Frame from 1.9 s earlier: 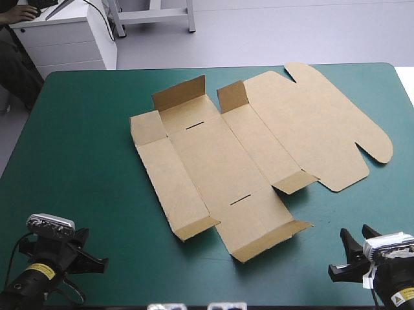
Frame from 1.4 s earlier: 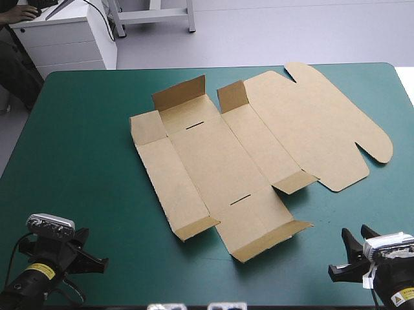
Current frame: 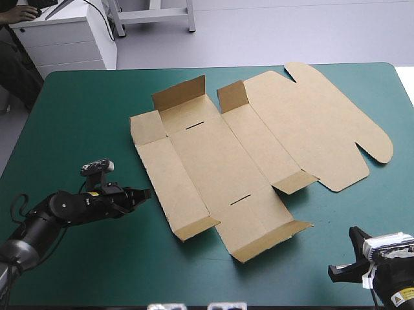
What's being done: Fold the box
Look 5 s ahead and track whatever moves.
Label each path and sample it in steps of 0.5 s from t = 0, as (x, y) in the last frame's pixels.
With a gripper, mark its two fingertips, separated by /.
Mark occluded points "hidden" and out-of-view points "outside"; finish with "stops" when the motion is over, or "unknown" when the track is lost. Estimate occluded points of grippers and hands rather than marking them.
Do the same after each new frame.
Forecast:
brown cardboard box: (255, 154) (255, 153) (256, 153) (257, 153) (265, 153) (264, 157) (241, 168) (219, 180) (208, 198) stops
left gripper: (149, 191)/(150, 196) (161, 182)/(157, 191) (173, 173)/(165, 187) (183, 164)/(173, 177) (185, 157)/(181, 164) (186, 145)/(185, 148) (186, 122)/(186, 125) (187, 98)/(188, 101) (205, 113)/(206, 116) (216, 120)/(217, 123) (218, 122)/(220, 125)
right gripper: (352, 228)/(356, 227) (352, 228)/(356, 227) (351, 227)/(355, 227) (351, 227)/(355, 227) (351, 227)/(355, 227) (351, 227)/(355, 227) (350, 227)/(354, 227) (349, 227)/(353, 227) (348, 226)/(351, 226) (339, 159)/(341, 156) (323, 104)/(324, 100)

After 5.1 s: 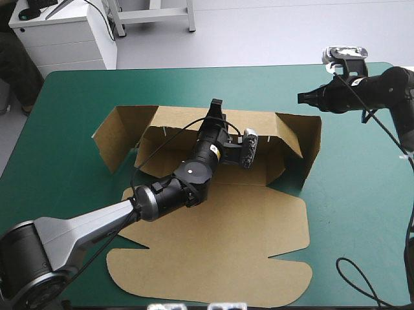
brown cardboard box: (208, 200) (208, 198) (205, 199) (204, 199) (203, 199) (203, 199) (204, 199) (215, 200) (219, 201) (225, 200) (231, 199)
left gripper: (219, 123)/(220, 125) (218, 120)/(219, 123) (220, 121)/(222, 124) (221, 121)/(222, 124) (221, 121)/(222, 124) (221, 121)/(222, 124) (221, 121)/(223, 124) (221, 120)/(222, 125) (219, 112)/(221, 131) (207, 99)/(214, 127) (196, 85)/(206, 123)
right gripper: (318, 93)/(320, 89) (304, 114)/(305, 110) (292, 140)/(293, 137) (283, 154)/(284, 151) (277, 158)/(278, 155) (270, 162)/(272, 159) (264, 149)/(265, 145) (270, 140)/(272, 136) (271, 138)/(273, 135) (275, 134)/(276, 131) (278, 130)/(280, 127)

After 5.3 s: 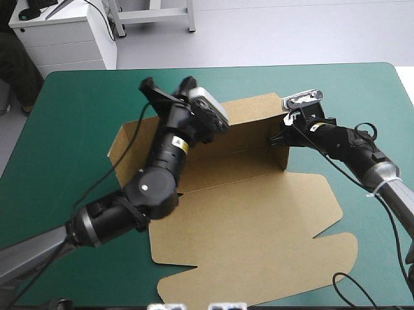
brown cardboard box: (235, 199) (237, 202) (240, 205) (240, 205) (239, 202) (238, 200) (232, 181) (226, 162) (220, 145) (211, 139) (207, 148)
left gripper: (190, 78)/(202, 121) (140, 93)/(148, 120) (90, 108)/(93, 119) (70, 115)/(71, 119) (73, 116)/(74, 120) (73, 116)/(74, 120) (71, 106)/(74, 114) (69, 96)/(74, 108) (70, 88)/(76, 102) (97, 90)/(98, 95) (120, 91)/(120, 95)
right gripper: (279, 127)/(281, 125) (280, 126)/(283, 125) (281, 126)/(284, 125) (282, 114)/(288, 114) (282, 103)/(293, 103) (281, 127)/(292, 124) (287, 113)/(295, 112) (293, 99)/(298, 100) (297, 86)/(301, 88) (287, 81)/(292, 83) (269, 84)/(274, 86)

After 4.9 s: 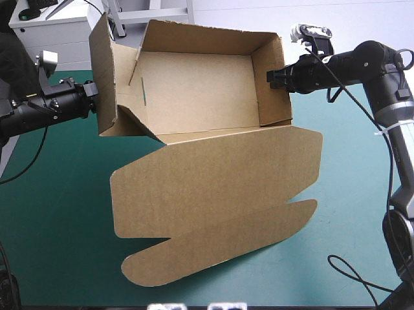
brown cardboard box: (208, 149) (204, 148) (202, 151) (201, 154) (201, 151) (201, 136) (192, 141) (189, 148) (187, 154) (184, 161) (180, 166)
left gripper: (120, 90)/(120, 94) (120, 95)/(121, 99) (125, 96)/(125, 100) (124, 91)/(125, 96) (86, 60)/(88, 65) (36, 77)/(39, 81) (91, 81)/(92, 85) (109, 85)/(110, 89) (114, 89)/(115, 94) (116, 96)/(116, 101) (109, 110)/(107, 114)
right gripper: (270, 85)/(274, 86) (266, 83)/(270, 85) (261, 84)/(266, 85) (257, 85)/(261, 86) (259, 84)/(263, 85) (265, 79)/(270, 81) (258, 80)/(262, 81) (250, 81)/(254, 83) (242, 83)/(246, 84) (232, 85)/(237, 86) (220, 87)/(224, 88)

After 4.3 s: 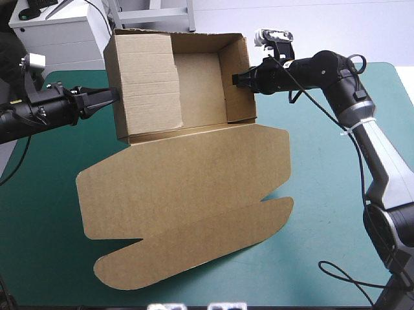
brown cardboard box: (186, 159) (181, 164) (177, 170) (178, 178) (196, 196) (207, 212) (210, 213) (211, 208) (211, 196) (211, 185) (211, 183)
left gripper: (118, 92)/(118, 97) (111, 106)/(110, 110) (105, 119)/(102, 124) (105, 131)/(100, 135) (129, 136)/(125, 138) (151, 144)/(148, 144) (161, 144)/(157, 144) (165, 140)/(162, 140) (164, 132)/(158, 131) (166, 128)/(154, 126) (151, 112)/(134, 109)
right gripper: (236, 84)/(241, 85) (224, 86)/(228, 87) (212, 89)/(216, 89) (208, 95)/(211, 95) (236, 115)/(239, 115) (252, 138)/(256, 137) (254, 141)/(257, 141) (251, 137)/(255, 136) (249, 123)/(253, 123) (252, 121)/(256, 121) (252, 118)/(256, 118)

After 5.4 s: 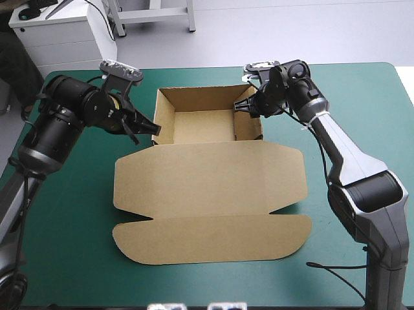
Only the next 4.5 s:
brown cardboard box: (211, 183) (218, 184) (234, 180) (303, 166) (344, 186) stops
left gripper: (137, 116)/(119, 112) (111, 167)/(97, 164) (88, 214)/(77, 212) (81, 241)/(75, 240) (81, 241)/(75, 240) (81, 241)/(75, 239) (83, 235)/(77, 234) (90, 228)/(85, 227) (97, 236)/(92, 235) (101, 238)/(95, 236)
right gripper: (252, 116)/(256, 116) (256, 119)/(259, 118) (272, 119)/(276, 118) (358, 118)/(362, 118) (403, 144)/(411, 145) (402, 138)/(413, 140) (390, 146)/(402, 147) (359, 196)/(368, 193) (343, 241)/(348, 240) (341, 250)/(346, 249)

